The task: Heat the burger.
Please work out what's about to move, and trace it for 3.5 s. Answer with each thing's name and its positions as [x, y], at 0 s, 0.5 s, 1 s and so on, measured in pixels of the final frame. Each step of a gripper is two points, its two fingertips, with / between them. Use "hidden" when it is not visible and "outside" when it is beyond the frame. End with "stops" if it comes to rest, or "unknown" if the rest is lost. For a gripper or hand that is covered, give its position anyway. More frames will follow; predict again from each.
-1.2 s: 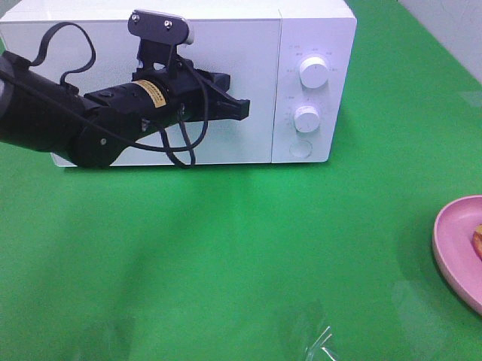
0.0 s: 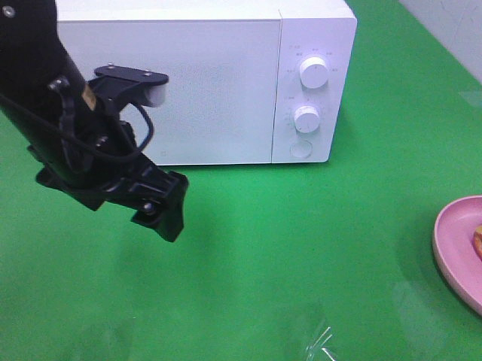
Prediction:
black robot gripper: [172, 239]/[94, 209] [124, 210]/[41, 192] outside outside outside outside outside outside

